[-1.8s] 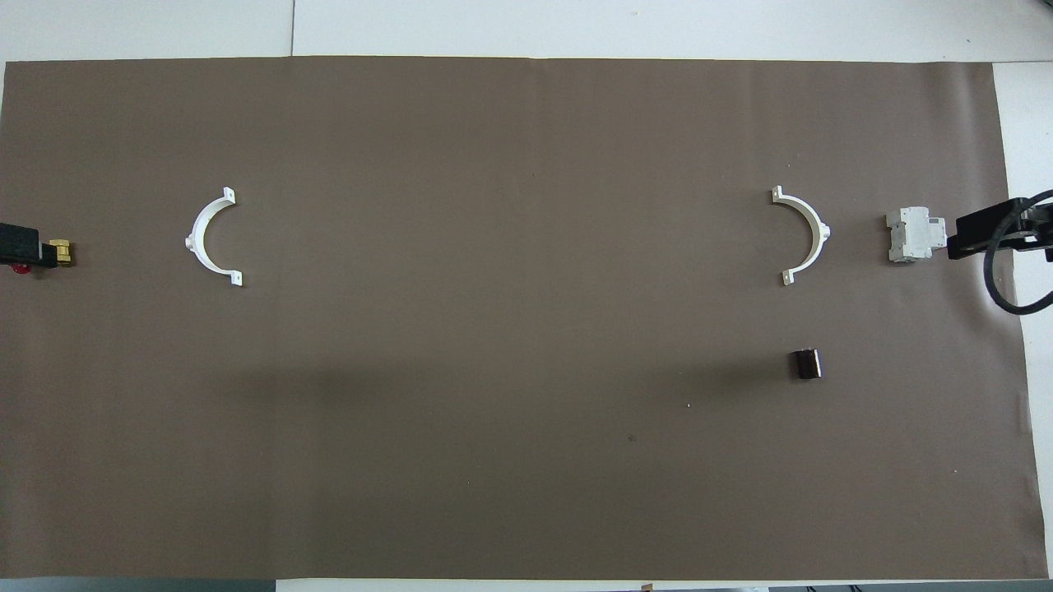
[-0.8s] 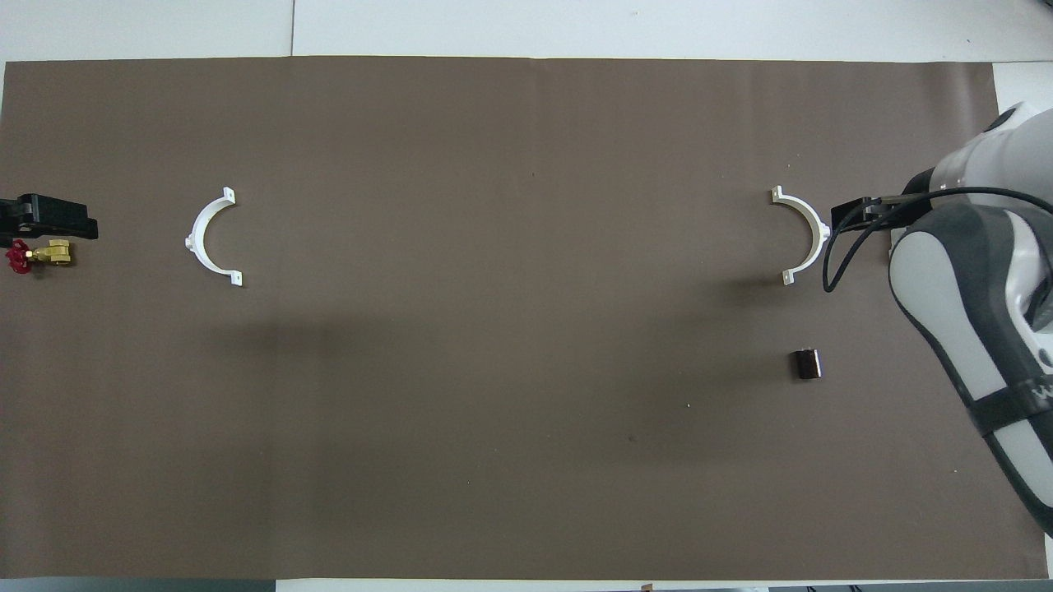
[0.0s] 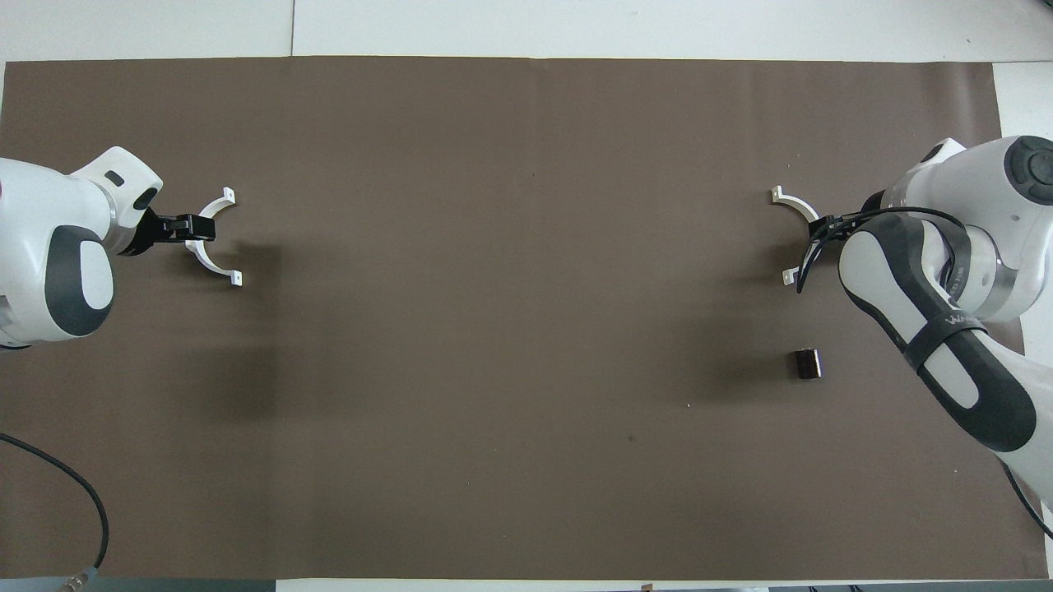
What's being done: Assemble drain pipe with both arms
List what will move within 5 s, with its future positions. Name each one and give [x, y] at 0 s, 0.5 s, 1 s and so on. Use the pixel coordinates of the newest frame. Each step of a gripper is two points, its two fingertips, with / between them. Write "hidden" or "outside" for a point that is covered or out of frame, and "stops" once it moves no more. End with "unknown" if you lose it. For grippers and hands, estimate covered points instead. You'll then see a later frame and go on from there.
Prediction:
white half-ring pipe clamp: [214, 237] [214, 237] [214, 237] [213, 237] [213, 238] [209, 234] [205, 228] [206, 224] [218, 224] [280, 220] [318, 222]
white half-ring pipe clamp: [801, 235] [801, 235] [801, 235] [771, 228] [719, 216] [638, 218] [540, 227] hidden hidden [523, 252] [523, 252]
robot's left gripper: [203, 232]/[145, 237] [209, 239]/[165, 243] [207, 239]/[164, 243] [193, 240]/[181, 241] [193, 240]/[181, 241] [185, 235]/[173, 236] [184, 229]/[172, 230] [185, 225]/[172, 226] [209, 223]/[196, 225] [261, 222]/[248, 224] [325, 228]/[312, 230]
robot's right gripper: [864, 232]/[817, 236] [846, 221]/[801, 224] [834, 223]/[797, 228] [821, 226]/[808, 227] [769, 204]/[757, 206] [626, 223]/[614, 226] [555, 214]/[542, 217] [538, 221]/[526, 223] [544, 232]/[532, 234] [547, 243]/[535, 245] [567, 230]/[516, 240]

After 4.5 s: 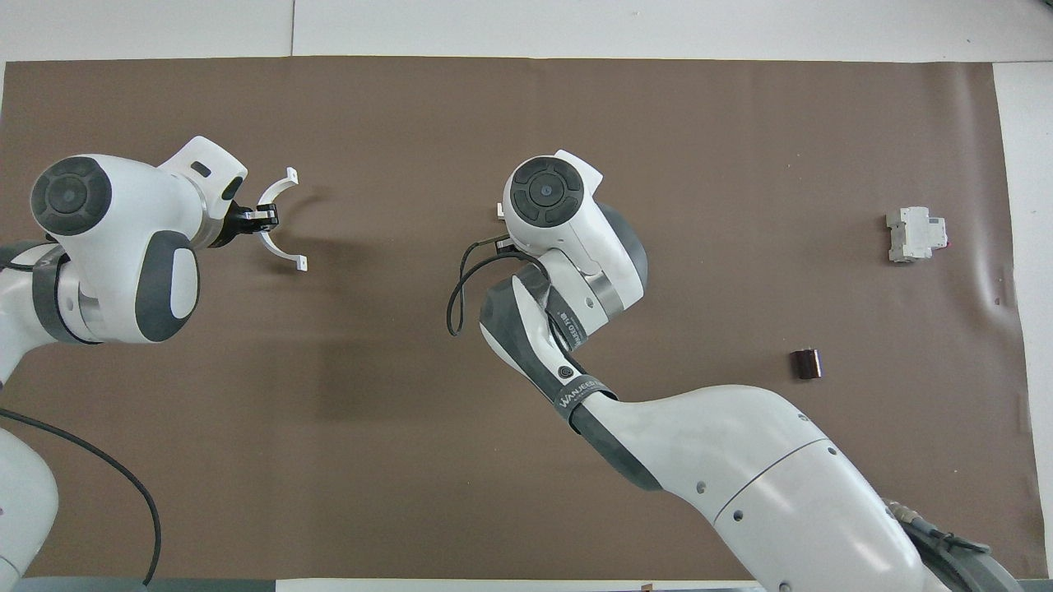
white half-ring pipe clamp: [281, 220] [319, 222] [418, 245] [451, 252] [465, 252] [467, 252] [471, 252] [475, 252] stops
robot's left gripper: [262, 222]/[249, 224] [326, 228]/[313, 230] [399, 246]/[387, 247] [434, 250]/[421, 250] [448, 251]/[436, 251] [450, 249]/[438, 250] [452, 250]/[440, 251] [457, 251]/[445, 252] [462, 250]/[450, 252] stops
robot's right gripper: [547, 243]/[535, 245] [567, 229]/[516, 240] [680, 176]/[613, 179] [864, 186]/[782, 183] [999, 223]/[905, 220] [988, 255]/[897, 255] stops

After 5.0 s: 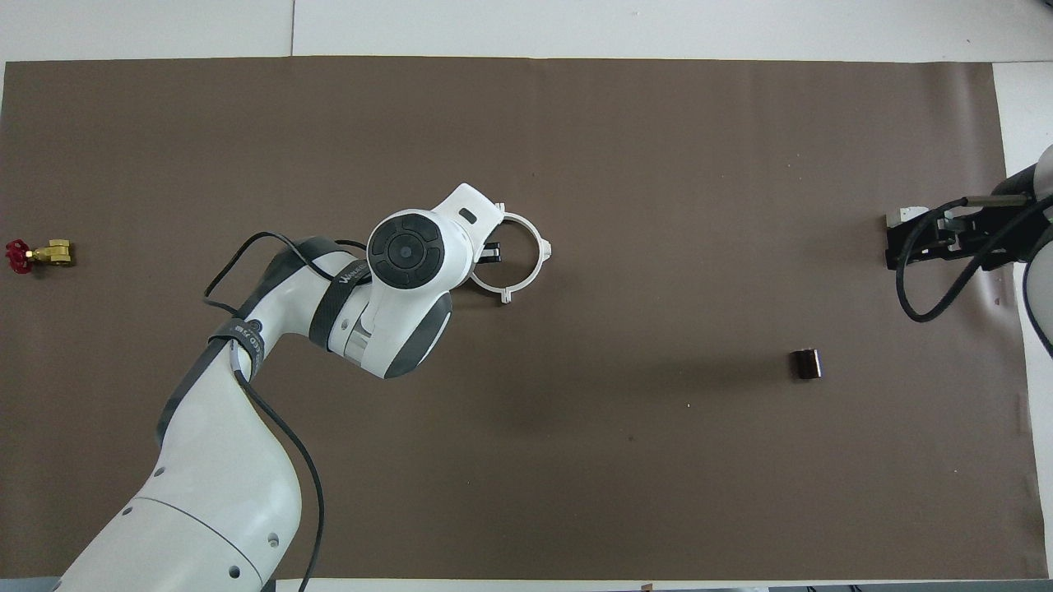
robot's left gripper: [466, 254]/[454, 255] [470, 251]/[455, 252] [482, 250]/[443, 254] [444, 229]/[385, 240] [337, 217]/[274, 229] [239, 213]/[171, 223] [123, 226]/[45, 232] [37, 224]/outside [45, 251]/outside [53, 260]/outside [51, 259]/outside
robot's right gripper: [982, 259]/[893, 259] [992, 262]/[902, 261] [987, 264]/[897, 263] [972, 265]/[886, 263] [984, 262]/[897, 259] [1030, 257]/[942, 248] [1024, 256]/[935, 250] stops

